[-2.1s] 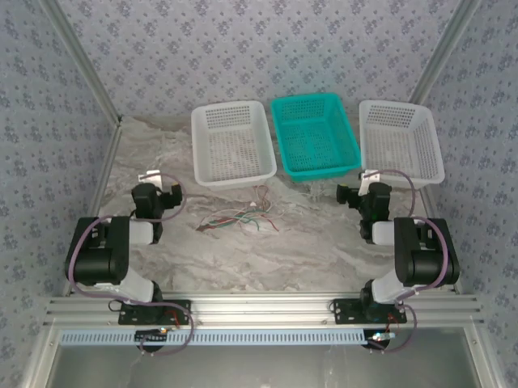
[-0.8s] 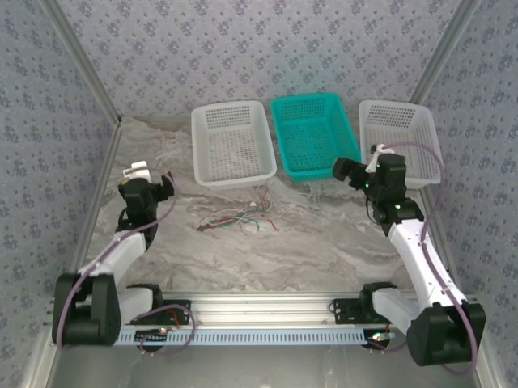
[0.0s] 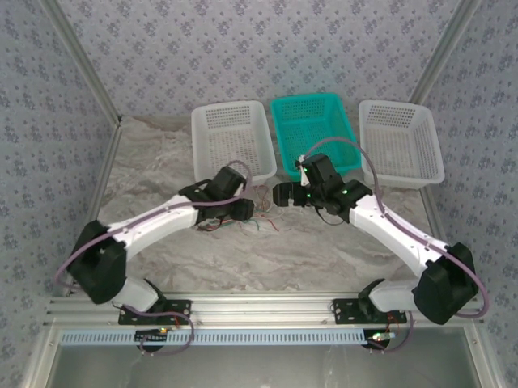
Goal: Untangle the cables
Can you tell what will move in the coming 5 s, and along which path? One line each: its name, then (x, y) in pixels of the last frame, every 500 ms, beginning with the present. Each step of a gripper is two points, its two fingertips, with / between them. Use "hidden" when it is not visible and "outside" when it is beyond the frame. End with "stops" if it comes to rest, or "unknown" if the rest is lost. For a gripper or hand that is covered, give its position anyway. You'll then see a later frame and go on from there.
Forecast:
white cable: (232, 214) (237, 213) (250, 208) (249, 202) (243, 196) (235, 195) (219, 186) (198, 181) (185, 164) (157, 128) (117, 82)
white cable: (238, 216) (241, 216) (249, 216) (253, 217) (255, 220) (242, 217) (247, 208) (256, 204) (269, 207) (279, 210) (281, 211)
white cable: (243, 212) (245, 212) (252, 213) (255, 215) (256, 217) (244, 215) (248, 206) (260, 200) (272, 204) (281, 207) (282, 208)
red cable: (242, 210) (244, 212) (249, 216) (252, 217) (254, 218) (240, 217) (247, 206) (256, 198) (270, 202) (279, 208) (277, 209)
red cable: (236, 221) (238, 221) (246, 221) (250, 221) (252, 222) (238, 221) (249, 210) (264, 206) (279, 212) (290, 217) (291, 217)
green cable: (234, 221) (237, 220) (248, 218) (252, 219) (254, 221) (239, 219) (246, 208) (258, 199) (270, 202) (279, 205) (280, 205)
green cable: (239, 217) (242, 216) (251, 215) (255, 216) (256, 218) (241, 217) (248, 207) (260, 200) (272, 203) (281, 205) (281, 205)
robot's left gripper: (233, 206)/(248, 208) (247, 218)/(248, 218) (253, 196)/(254, 196) (252, 189)/(253, 190) (239, 179)/(240, 179) (235, 181)/(235, 181) (220, 175)/(220, 176) (150, 162)/(151, 162) (140, 129)/(140, 129) (105, 88)/(105, 88) (61, 35)/(62, 35)
robot's right gripper: (278, 194)/(305, 192) (287, 194)/(315, 194) (277, 193)/(302, 190) (249, 215)/(266, 205) (251, 222)/(270, 207) (248, 227)/(256, 201) (245, 215)/(247, 210) (256, 201)/(256, 200) (272, 213)/(274, 212) (283, 217)/(286, 216) (284, 216)/(288, 215)

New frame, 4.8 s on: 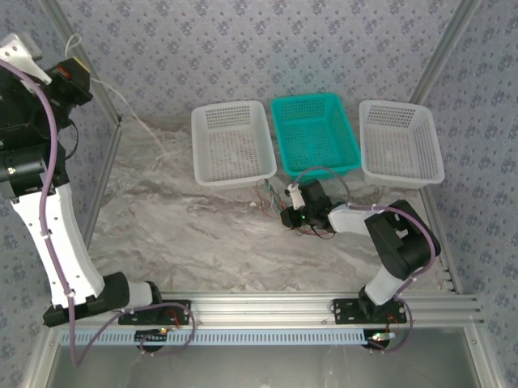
white cable: (116, 94) (118, 60) (146, 77) (159, 73) (168, 54) (206, 72) (228, 118) (232, 147) stops
white cable: (281, 211) (280, 210) (278, 210) (277, 210) (276, 209) (276, 209) (275, 210) (274, 212) (276, 220) (281, 224) (283, 226)
white cable: (282, 208) (282, 208) (280, 208) (278, 208) (278, 208) (278, 208) (277, 208) (276, 210) (279, 218) (287, 212) (298, 211)
red cable: (278, 209) (275, 207) (272, 206) (270, 205) (270, 205) (270, 205) (269, 206) (267, 207) (270, 213) (283, 210) (297, 210)
red cable: (291, 217) (291, 216) (289, 216) (287, 216) (287, 216) (287, 216) (286, 216) (284, 219) (289, 228) (293, 224) (301, 220)
green cable: (280, 205) (280, 205) (278, 206) (276, 206) (275, 205) (275, 205) (275, 206) (273, 208) (275, 216) (285, 209) (296, 206)
green cable: (282, 205) (281, 206) (279, 207) (278, 207) (277, 206) (277, 206) (276, 207) (274, 209) (277, 217) (285, 207) (295, 204)
robot's left gripper: (78, 63)/(78, 62) (66, 8)/(66, 7) outside outside outside outside (211, 72)/(211, 72) (219, 128)/(235, 128) (214, 127)/(233, 131) (238, 208)/(252, 221) (273, 215)/(283, 230)
robot's right gripper: (283, 217)/(288, 216) (285, 216)/(287, 215) (283, 218)/(285, 218) (281, 218)/(284, 218) (281, 218)/(284, 218) (281, 219)/(283, 218) (281, 219)/(283, 218) (279, 220)/(282, 220) (278, 226)/(280, 226) (285, 219)/(286, 219) (293, 217)/(294, 217)

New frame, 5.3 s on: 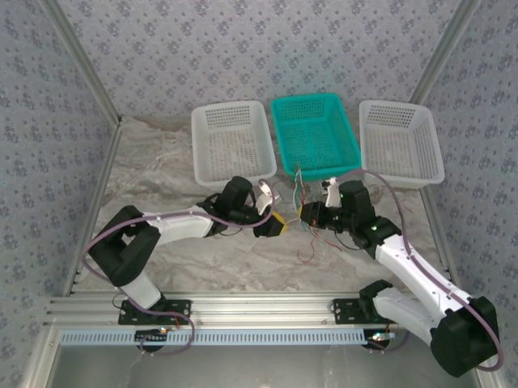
white cable: (283, 227) (288, 217) (280, 205) (269, 192) (240, 132) (229, 121) (233, 143) (235, 150) stops
white cable: (305, 211) (318, 224) (323, 242) (319, 245) (321, 238) (319, 232) (309, 221) (293, 209) (277, 208) (274, 207) (271, 205)
red cable: (305, 211) (314, 215) (315, 224) (310, 227) (310, 228) (310, 228) (305, 226) (296, 222) (279, 214) (269, 203) (260, 192)
red cable: (307, 217) (319, 229) (324, 248) (316, 250) (320, 251) (322, 251) (313, 242) (298, 231) (284, 227) (276, 221) (269, 214)
green cable: (302, 205) (315, 215) (319, 232) (316, 234) (319, 239) (318, 241) (307, 229) (292, 214) (276, 212) (272, 210) (267, 207)
green cable: (302, 203) (313, 212) (320, 229) (318, 231) (319, 236) (318, 238) (307, 226) (292, 211) (276, 209) (272, 205) (268, 201)
robot's left gripper: (284, 223)/(287, 228) (284, 218)/(284, 219) (277, 205)/(277, 205) (263, 185)/(264, 186) (209, 92)/(209, 93) (217, 94)/(220, 94) (210, 111)/(227, 111) (249, 178)/(265, 178) (266, 180)/(272, 179) (261, 169)/(262, 169) (260, 170)/(262, 170)
robot's right gripper: (299, 212)/(300, 212) (310, 215)/(315, 217) (323, 234)/(328, 237) (309, 228)/(329, 238) (316, 234)/(326, 236) (316, 232)/(316, 232) (308, 228)/(309, 228) (287, 210)/(288, 210) (273, 207)/(273, 207) (282, 208)/(296, 202) (288, 228)/(300, 223)

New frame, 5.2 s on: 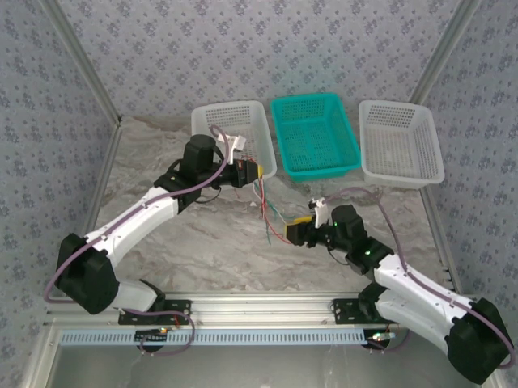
white cable: (270, 205) (281, 200) (303, 208) (310, 215) (302, 207) (305, 202) (316, 192) (329, 185) (320, 173) (297, 154) (275, 134)
red cable: (257, 188) (250, 194) (275, 209) (310, 221) (309, 222) (309, 222) (295, 218) (282, 211) (276, 208) (269, 211) (262, 214)
red cable: (266, 212) (269, 213) (299, 226) (325, 238) (314, 233) (311, 232) (294, 233) (270, 227) (258, 223) (251, 227) (244, 231)
green cable: (265, 206) (263, 203) (289, 216) (314, 230) (305, 220) (308, 215) (296, 217) (278, 216) (268, 214) (261, 217) (254, 220)
green cable: (266, 200) (263, 199) (288, 213) (311, 227) (302, 218) (306, 213) (293, 211) (277, 209) (269, 210) (261, 213) (253, 217)
robot's left gripper: (261, 170)/(262, 170) (249, 171)/(251, 171) (239, 190)/(246, 193) (273, 214)/(283, 221) (285, 226)/(304, 232) (308, 203)/(322, 208) (303, 210)/(306, 211) (278, 213)/(281, 214) (258, 214)/(259, 214) (245, 217)/(247, 217) (229, 208)/(246, 212)
robot's right gripper: (284, 227)/(294, 222) (291, 213)/(292, 213) (302, 210)/(303, 210) (300, 195)/(301, 195) (302, 175)/(302, 175) (303, 173)/(304, 173) (345, 170)/(346, 170) (371, 171)/(371, 172) (384, 172)/(385, 172) (380, 154)/(380, 155) (290, 85)/(291, 85)

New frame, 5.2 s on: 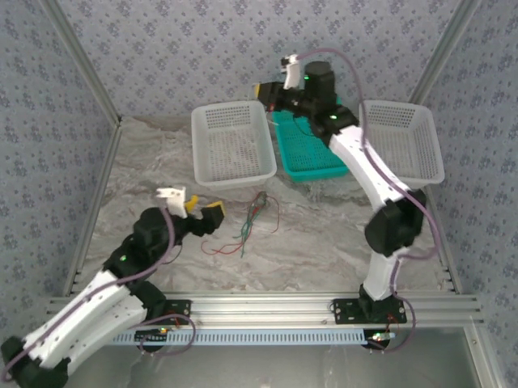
white cable: (264, 125) (241, 147) (239, 151) stops
red cable: (259, 216) (259, 216) (259, 216) (259, 216) (259, 216) (259, 216) (260, 214) (257, 212) (255, 206) (242, 175) (259, 137)
red cable: (240, 233) (240, 233) (240, 233) (240, 233) (240, 233) (241, 233) (245, 234) (250, 231) (254, 230) (267, 227) (284, 230)
green cable: (251, 221) (251, 221) (251, 221) (251, 221) (251, 221) (252, 222) (254, 224) (256, 226) (258, 227) (269, 224) (288, 227)
green cable: (249, 218) (249, 218) (249, 218) (249, 218) (249, 218) (249, 219) (250, 221) (252, 221) (254, 221) (267, 220) (286, 222)
robot's left gripper: (199, 198)/(222, 203) (183, 211)/(211, 212) (214, 211)/(238, 210) (241, 216)/(248, 216) (241, 209)/(248, 209) (251, 200)/(254, 200) (255, 194)/(255, 194) (257, 185)/(257, 185) (251, 181)/(252, 181) (234, 171)/(234, 171) (209, 128)/(210, 128)
robot's right gripper: (256, 89)/(257, 89) (238, 127)/(251, 128) (294, 142)/(320, 139) (301, 185)/(326, 188) (278, 193)/(301, 194) (281, 189)/(305, 190) (279, 193)/(303, 195) (260, 211)/(279, 216) (266, 214)/(266, 214) (272, 213)/(273, 213) (301, 211)/(301, 211)

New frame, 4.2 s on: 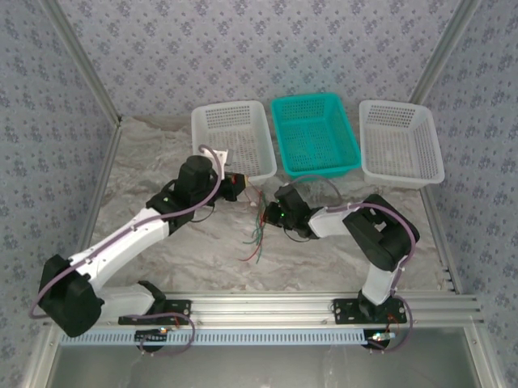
red cable: (254, 198) (236, 156) (279, 120) (312, 96) (314, 117) (315, 138) stops
red cable: (259, 229) (275, 226) (292, 233) (305, 238) (308, 239) (310, 238) (311, 229) (312, 219) (308, 202) (318, 194) (321, 189)
green cable: (261, 227) (277, 223) (298, 230) (315, 236) (318, 236) (319, 234) (320, 224) (320, 214) (313, 200) (324, 191) (325, 187)
green cable: (258, 221) (276, 219) (295, 225) (311, 231) (314, 231) (315, 229) (317, 218) (317, 207) (310, 194) (320, 185) (321, 181)
robot's left gripper: (245, 178)/(245, 178) (210, 150)/(211, 150) (236, 115)/(236, 115) (298, 64)/(298, 65) (309, 102)/(314, 103) (299, 100)/(314, 105) (260, 100)/(276, 108) (278, 189)/(290, 201) (290, 198)/(300, 212) (280, 208)/(289, 222) (295, 215)/(302, 225)
robot's right gripper: (267, 214)/(267, 214) (285, 211)/(285, 211) (307, 208)/(307, 208) (320, 225)/(321, 225) (323, 224)/(324, 225) (326, 225)/(326, 226) (328, 218)/(328, 218) (327, 205)/(327, 206) (318, 186)/(318, 187) (335, 176)/(336, 176) (333, 171)/(333, 171)

